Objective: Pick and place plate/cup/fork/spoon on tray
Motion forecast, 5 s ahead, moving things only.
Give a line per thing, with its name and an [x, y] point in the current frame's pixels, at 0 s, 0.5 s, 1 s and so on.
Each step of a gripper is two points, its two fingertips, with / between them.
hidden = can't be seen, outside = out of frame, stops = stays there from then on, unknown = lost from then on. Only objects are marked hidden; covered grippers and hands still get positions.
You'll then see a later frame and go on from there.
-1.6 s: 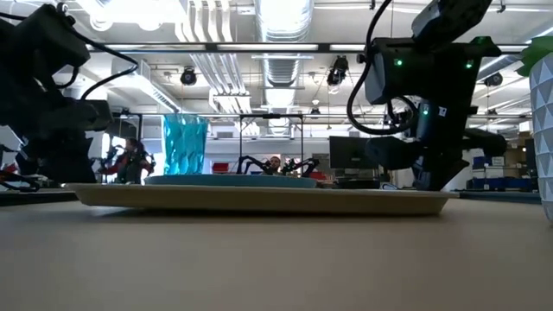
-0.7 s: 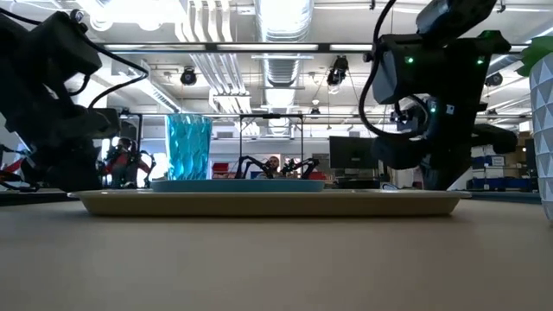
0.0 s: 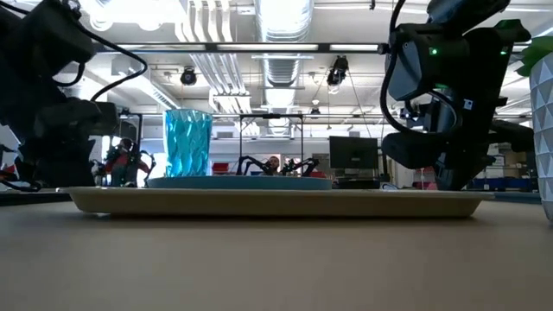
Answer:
beige tray: [276, 202] [269, 203] [264, 204] stops
robot's left gripper: [103, 194]/[103, 194] [95, 202]/[95, 202] [90, 194]/[90, 194] [116, 115]/[116, 115] [127, 2]/[127, 2] outside outside outside outside [78, 17]/[78, 17] outside
robot's right gripper: [438, 211]/[438, 211] [436, 209]/[436, 209] [424, 198]/[424, 198] [368, 110]/[369, 110] outside outside outside outside outside outside outside

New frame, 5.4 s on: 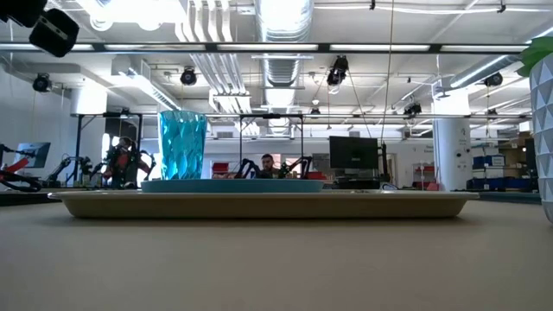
robot's left gripper: outside [49, 9]/[49, 9] [85, 28]/[85, 28] [92, 33]/[92, 33] [92, 33]/[92, 33] [92, 34]/[92, 34] [93, 40]/[93, 40] [112, 53]/[112, 53] [113, 56]/[113, 56] [102, 52]/[102, 52] [102, 53]/[102, 53]
robot's right gripper: outside outside outside outside outside outside outside outside outside [523, 15]/[523, 15] [469, 80]/[468, 80]

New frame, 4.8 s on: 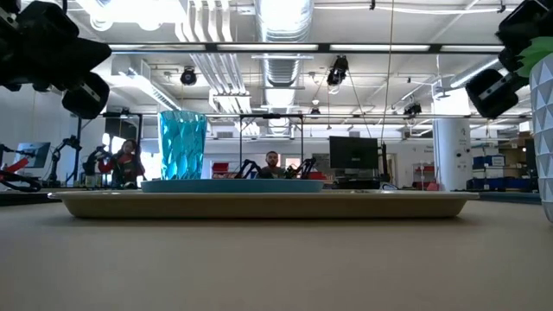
robot's left gripper: [102, 53]/[102, 53] [102, 52]/[102, 52] [103, 55]/[103, 55] [105, 69]/[105, 69] [106, 78]/[106, 78] stops
robot's right gripper: [513, 56]/[513, 57] [456, 85]/[455, 85] [445, 97]/[445, 97] [438, 110]/[438, 110] stops

